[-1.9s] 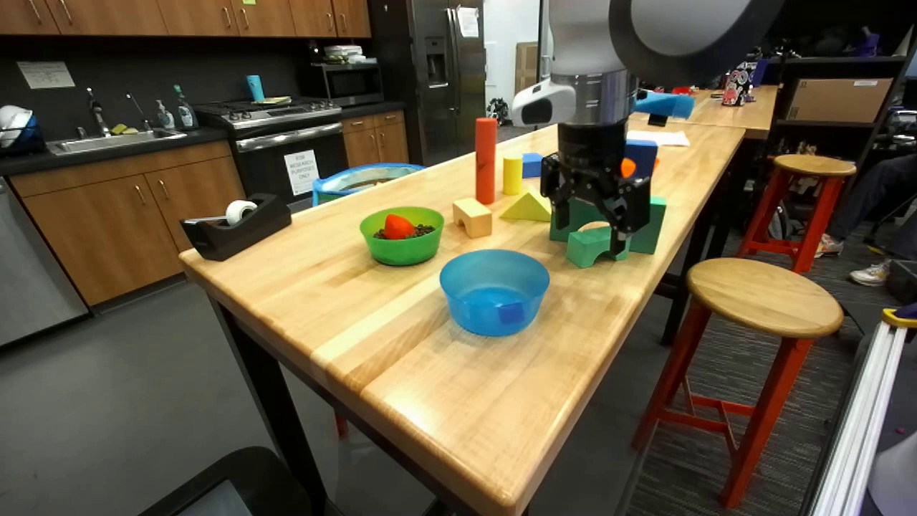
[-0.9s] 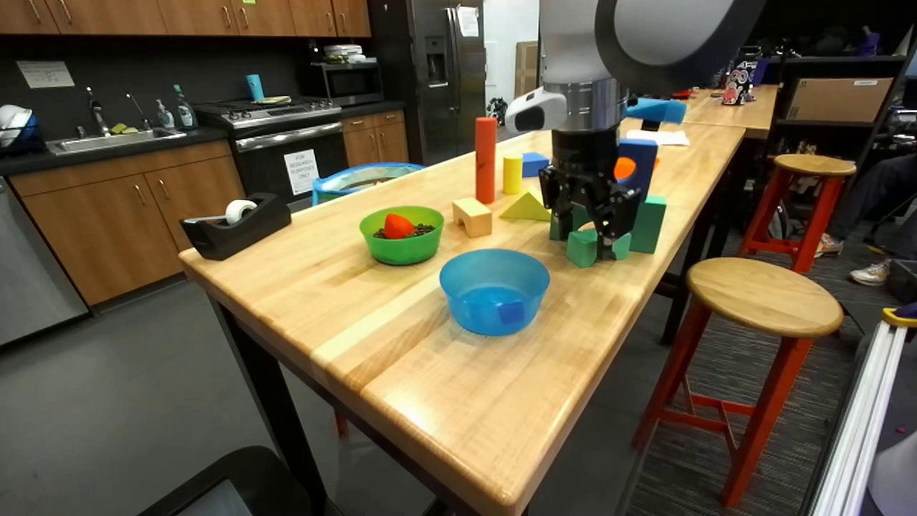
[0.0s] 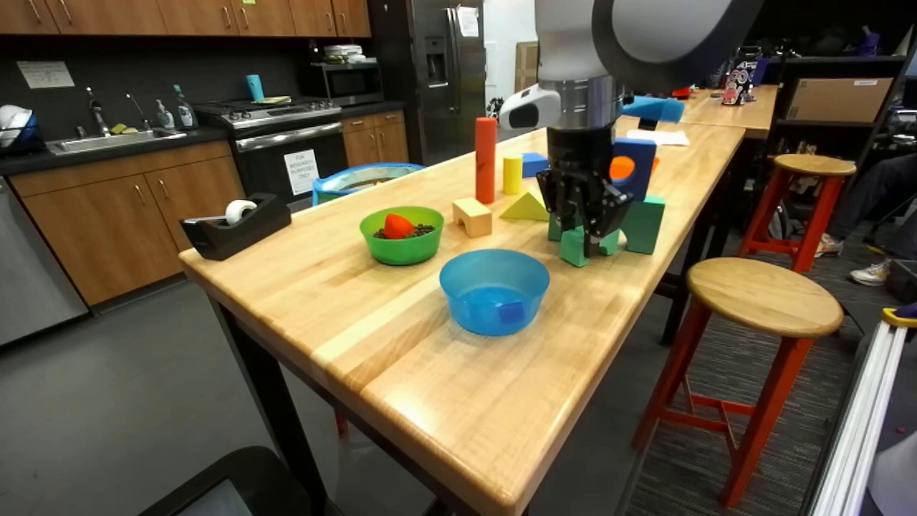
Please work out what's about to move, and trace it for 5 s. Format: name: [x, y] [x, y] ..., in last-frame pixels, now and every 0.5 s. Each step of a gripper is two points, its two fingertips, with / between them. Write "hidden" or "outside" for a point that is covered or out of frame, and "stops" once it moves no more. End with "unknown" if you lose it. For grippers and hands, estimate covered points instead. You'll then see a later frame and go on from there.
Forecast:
small green arch block: [589, 245] [575, 245] [570, 242] [567, 234] [563, 226] [560, 217] [579, 155] [633, 58] [659, 44] [654, 71] [637, 98]
gripper: [568, 244]/[589, 254] [555, 244]/[575, 255] [548, 241]/[570, 253] [547, 240]/[568, 252] [543, 230]/[566, 243] [536, 218]/[560, 234] [550, 149]/[573, 168] [599, 59]/[617, 74] [630, 45]/[640, 54] [629, 71]/[635, 77] [614, 99]/[618, 107]

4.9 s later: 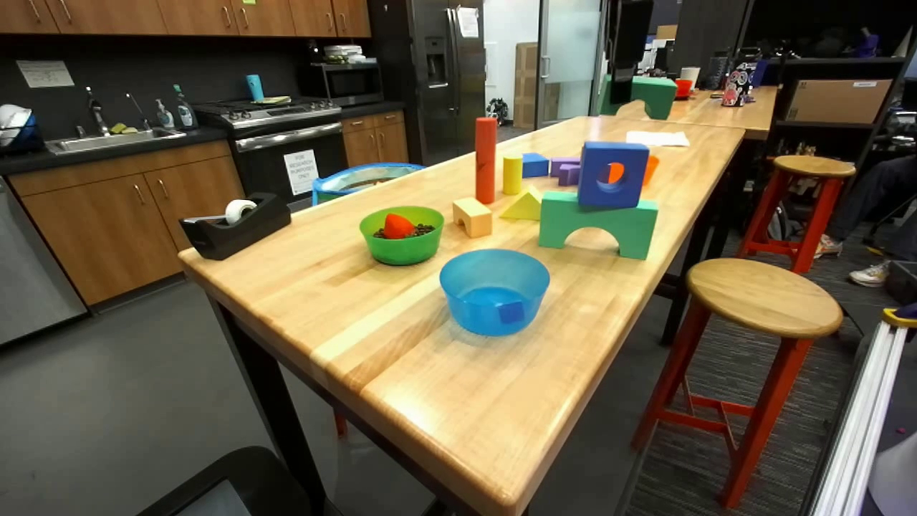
small green arch block: [638, 96] [630, 111] [625, 118] [623, 119] [622, 122] [621, 125] stops
gripper: [614, 96]/[619, 104] [608, 111]/[612, 119] [603, 118]/[606, 126] [602, 120]/[606, 128] [602, 121]/[606, 129] [600, 125]/[604, 134] [597, 114]/[603, 131] [591, 105]/[597, 124] [581, 89]/[592, 108] [564, 61]/[581, 82] [560, 24]/[580, 44]

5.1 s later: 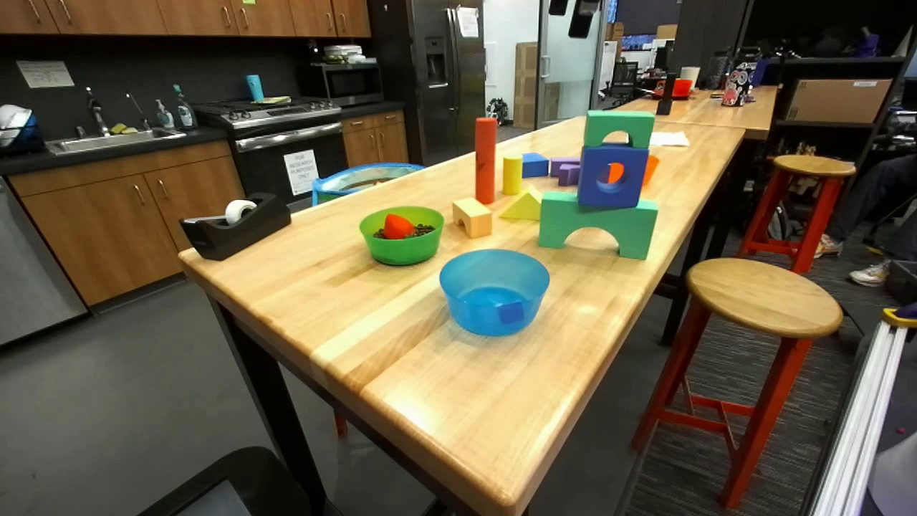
gripper: [557, 17]/[576, 38] [541, 18]/[559, 41] [535, 24]/[552, 47] [541, 69]/[564, 80] [522, 86]/[540, 91] [522, 94]/[536, 99] [501, 105]/[503, 104] [484, 110]/[472, 110] [496, 106]/[475, 108] [495, 108]/[475, 110] [511, 110]/[493, 117]

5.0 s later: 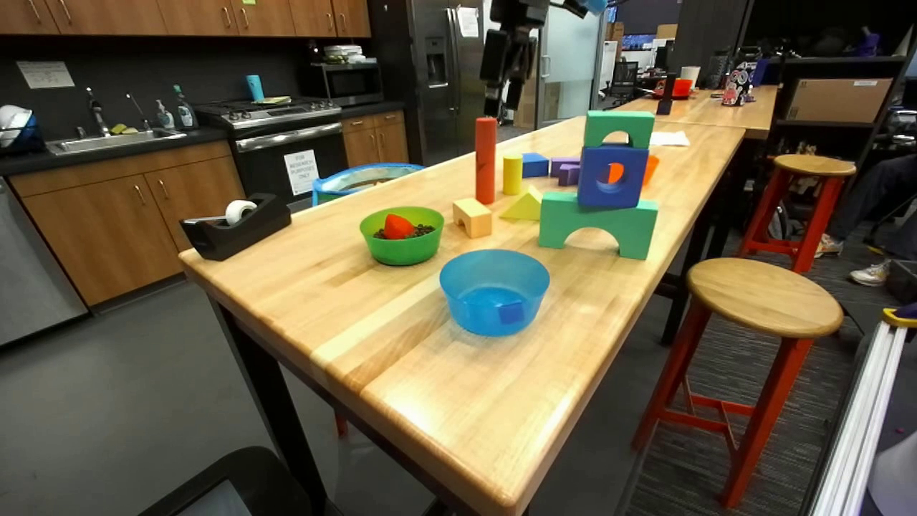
gripper: [511, 110]/[493, 117] [535, 135]/[522, 146] [539, 148]/[531, 165] [535, 156]/[529, 174] [534, 156]/[530, 176] [529, 167]/[526, 187] [524, 171]/[522, 191] [523, 168]/[521, 188] [525, 168]/[522, 188] [530, 178]/[530, 198] [527, 188]/[528, 207]

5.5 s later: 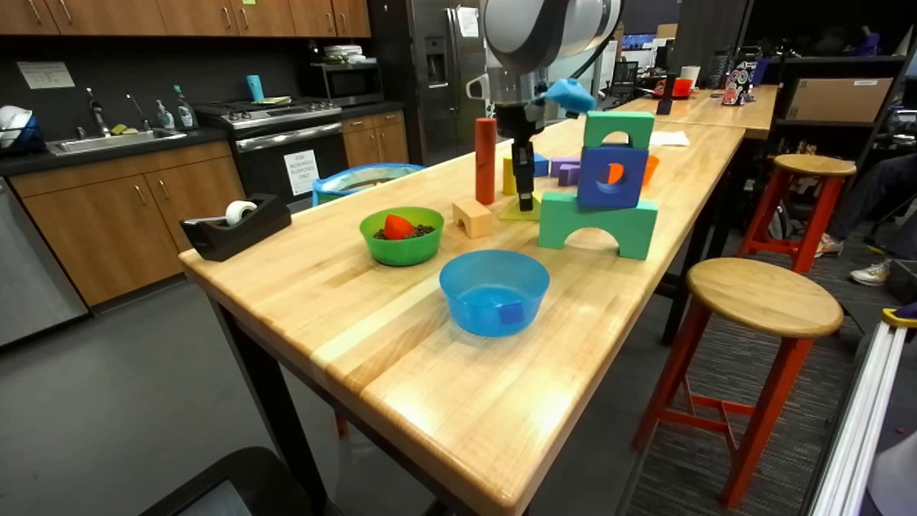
yellow triangular block: [524, 209] [523, 195] [522, 182] [523, 163] [533, 124] [554, 77] [583, 41] [620, 35] [657, 28] [670, 29] [666, 36]
gripper: [525, 200]/[526, 210] [525, 198]/[527, 207] [520, 178]/[522, 189] [519, 156]/[520, 166] [529, 116]/[530, 127] [553, 65]/[552, 76] [584, 25]/[583, 36] [626, 19]/[629, 30] [660, 12]/[668, 24] [673, 29]/[688, 40] [663, 31]/[679, 43]

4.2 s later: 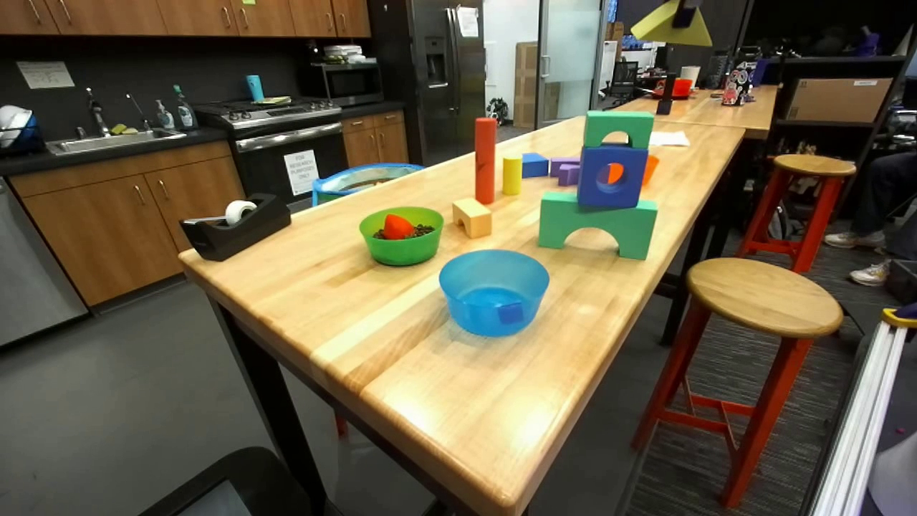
yellow triangular block: [672, 26] [668, 32] [665, 38] [662, 42] [662, 35] [662, 28] [652, 35] [635, 53] [625, 68] [623, 80] [624, 87]
gripper: [669, 16]/[679, 28] [670, 29]/[685, 41] [659, 36]/[675, 48] [655, 31]/[668, 43] [654, 39]/[666, 50] [656, 21]/[670, 28] [643, 25]/[657, 29] [624, 49]/[636, 52] [615, 62]/[625, 66] [615, 73]/[623, 78] [617, 81]/[626, 86]

